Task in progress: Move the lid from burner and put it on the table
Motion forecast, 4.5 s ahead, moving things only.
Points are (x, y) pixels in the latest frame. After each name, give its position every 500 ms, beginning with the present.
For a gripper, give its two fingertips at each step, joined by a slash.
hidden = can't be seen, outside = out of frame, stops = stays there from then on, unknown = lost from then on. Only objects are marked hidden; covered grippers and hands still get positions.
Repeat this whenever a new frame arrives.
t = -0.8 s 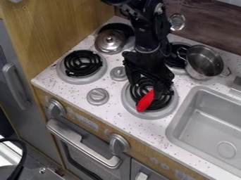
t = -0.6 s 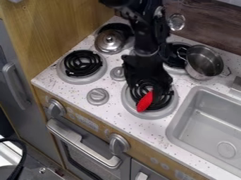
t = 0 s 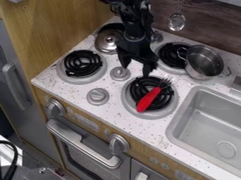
silver metal lid: (110, 42) (110, 42) (110, 42) (110, 42) (109, 41) (109, 46) (100, 50) (92, 54) (89, 57) (86, 60)
black robot gripper: (125, 68)/(145, 78) (110, 49)/(129, 56) (102, 42)/(120, 48) (101, 41)/(116, 46) (104, 41)/(113, 44) (105, 44)/(111, 47) (95, 48)/(102, 51) (87, 51)/(95, 54) (83, 45)/(97, 50) (79, 39)/(99, 46)

